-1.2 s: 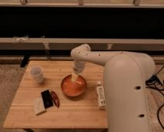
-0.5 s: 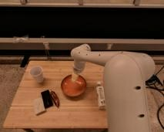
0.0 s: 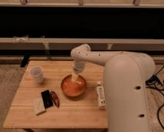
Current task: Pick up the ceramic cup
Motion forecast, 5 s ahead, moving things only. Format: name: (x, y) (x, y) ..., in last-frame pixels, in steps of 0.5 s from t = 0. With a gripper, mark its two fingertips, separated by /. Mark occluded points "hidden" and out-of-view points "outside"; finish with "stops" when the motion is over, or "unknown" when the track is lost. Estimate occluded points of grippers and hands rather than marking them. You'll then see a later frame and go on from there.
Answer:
white cup: (37, 74) (37, 74) (37, 74) (37, 74) (37, 74) (37, 74) (37, 74) (37, 74) (37, 74) (38, 74) (40, 73)
robot's right gripper: (73, 83)/(80, 71) (73, 83)/(80, 71) (73, 83)/(80, 71) (72, 79)/(79, 67) (62, 74)/(68, 61) (51, 71)/(55, 57) (44, 71)/(47, 57) (36, 73)/(38, 59) (36, 74)/(38, 61) (40, 74)/(40, 68) (42, 71)/(42, 71)

